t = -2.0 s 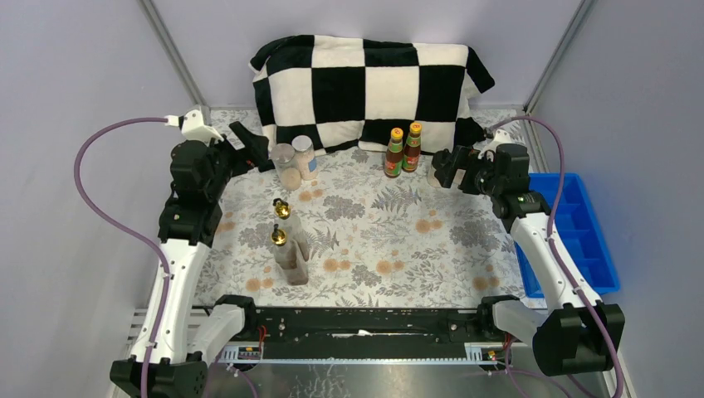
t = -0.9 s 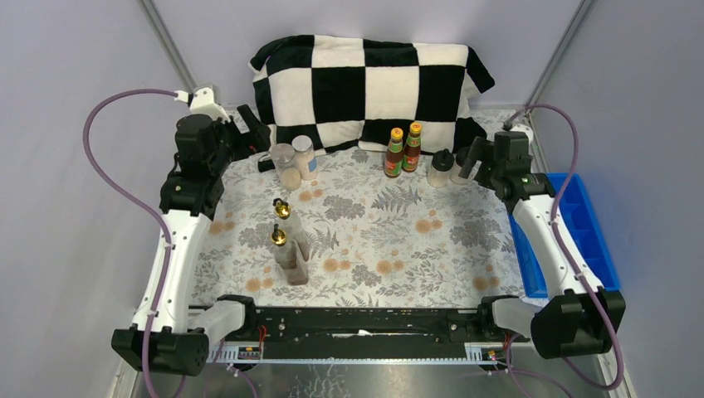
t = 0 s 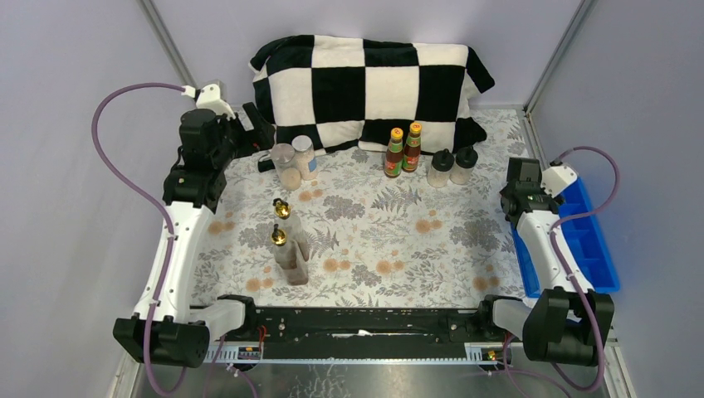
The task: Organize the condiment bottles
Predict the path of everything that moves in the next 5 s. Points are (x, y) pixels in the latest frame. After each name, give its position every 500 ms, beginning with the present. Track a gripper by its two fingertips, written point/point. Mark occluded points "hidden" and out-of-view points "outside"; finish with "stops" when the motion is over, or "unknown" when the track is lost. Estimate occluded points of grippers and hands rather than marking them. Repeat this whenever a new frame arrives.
blue divided bin: (564, 233) (560, 231) (544, 224) (545, 216) (549, 190) (482, 164) (422, 202) (397, 213) (380, 216) stops
robot's left gripper: (241, 134)/(273, 127) (243, 138)/(274, 131) (244, 139)/(275, 133) (244, 140)/(274, 133) (244, 144)/(274, 137) (244, 147)/(274, 140) (244, 148)/(274, 141) (244, 150)/(275, 143) (244, 154)/(274, 147) stops
robot's right gripper: (519, 195)/(536, 213) (527, 211)/(538, 231) (518, 221)/(523, 229) (527, 225)/(527, 225) (539, 205)/(539, 205) (468, 176)/(468, 176) (417, 218)/(417, 218) (394, 233)/(394, 233) (379, 229)/(379, 229) (374, 231)/(398, 232) (364, 207)/(395, 204)

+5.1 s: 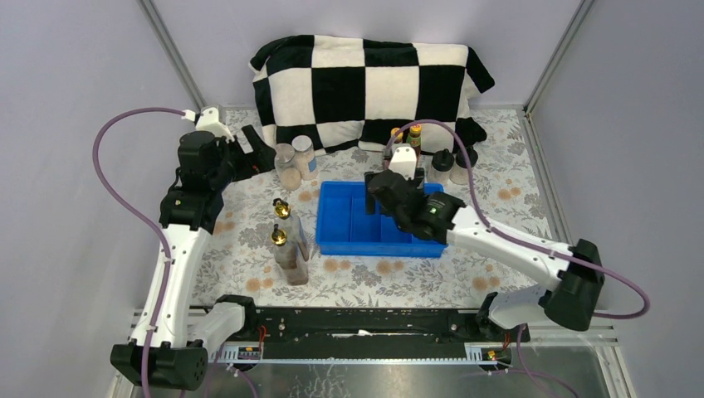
yellow-capped sauce bottle: (411, 148) (411, 148) (411, 148) (411, 148) (411, 148) (413, 147) (419, 140) (425, 134) (423, 148) (412, 175) (402, 202)
robot's right gripper: (372, 196)/(404, 193) (409, 159)/(435, 160) (412, 134)/(433, 135) (409, 127)/(429, 128) (409, 129)/(423, 129) (410, 131)/(422, 130) (415, 130)/(427, 130) (424, 116)/(436, 115) (433, 120)/(447, 119) (408, 155)/(422, 152) (395, 190)/(408, 186)

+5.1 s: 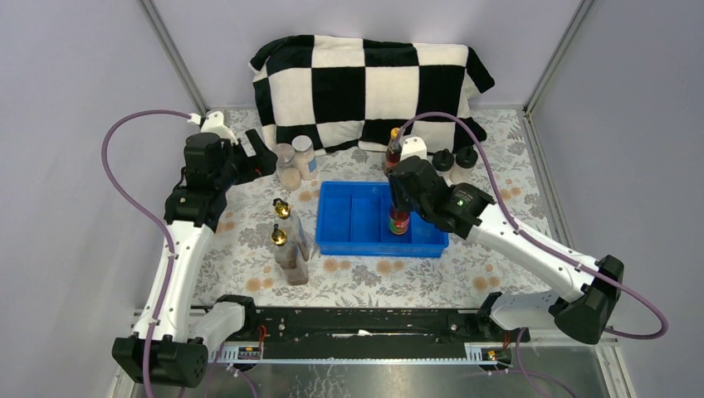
robot's right gripper: (394, 193)/(407, 190) (396, 203)/(409, 199) (394, 206)/(407, 203) (395, 208)/(407, 205) (387, 208)/(409, 203) (383, 187)/(413, 180) (379, 140)/(410, 134) (382, 135)/(411, 129) (380, 147)/(407, 141) (387, 139)/(409, 136) (388, 133)/(403, 131)

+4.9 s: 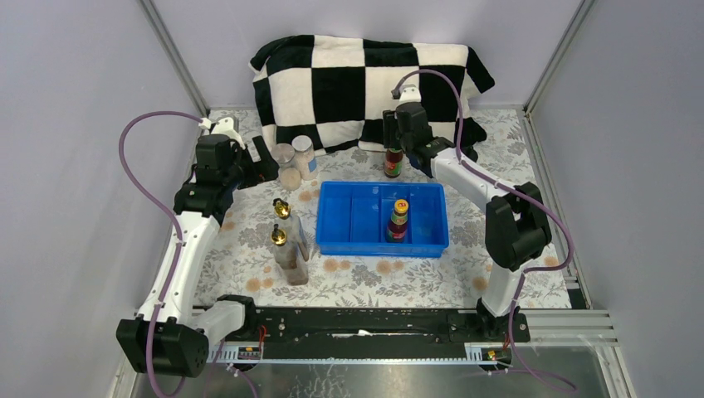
yellow-capped sauce bottle: (394, 154) (394, 154) (394, 154) (394, 154) (394, 154) (399, 144) (406, 131) (414, 139) (407, 156) (400, 170) (397, 180)
robot's right gripper: (388, 134)/(404, 132) (389, 131)/(402, 129) (388, 130)/(403, 128) (389, 134)/(401, 132) (390, 134)/(401, 133) (396, 129)/(408, 127) (402, 104)/(416, 101) (411, 111)/(425, 108) (403, 140)/(415, 135) (393, 149)/(404, 143) (391, 157)/(402, 151)

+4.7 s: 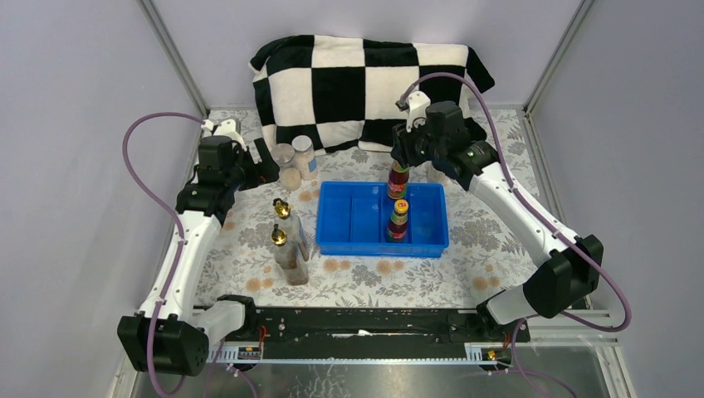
yellow-capped sauce bottle: (398, 175) (396, 184) (396, 192) stops
robot's right gripper: (392, 153)/(403, 147) (392, 164)/(402, 158) (392, 174)/(402, 169) (392, 174)/(402, 170) (382, 174)/(404, 163) (394, 134)/(424, 126) (451, 103)/(482, 106) (451, 127)/(477, 133) (452, 144)/(478, 151) (456, 159)/(478, 165) (459, 159)/(478, 164)

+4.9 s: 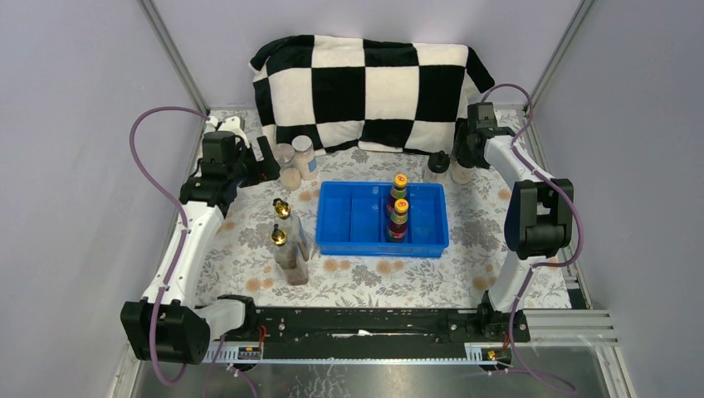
black-capped clear shaker: (463, 166) (470, 156) (479, 159) (472, 169) stops
robot's right gripper: (459, 159)/(478, 165) (469, 148)/(489, 154) (481, 143)/(502, 150) (465, 155)/(481, 159) (453, 153)/(475, 158) (475, 156)/(500, 166) (473, 146)/(499, 153) (467, 156)/(494, 161) (466, 160)/(493, 165) (466, 164)/(488, 168) (466, 163)/(488, 167)

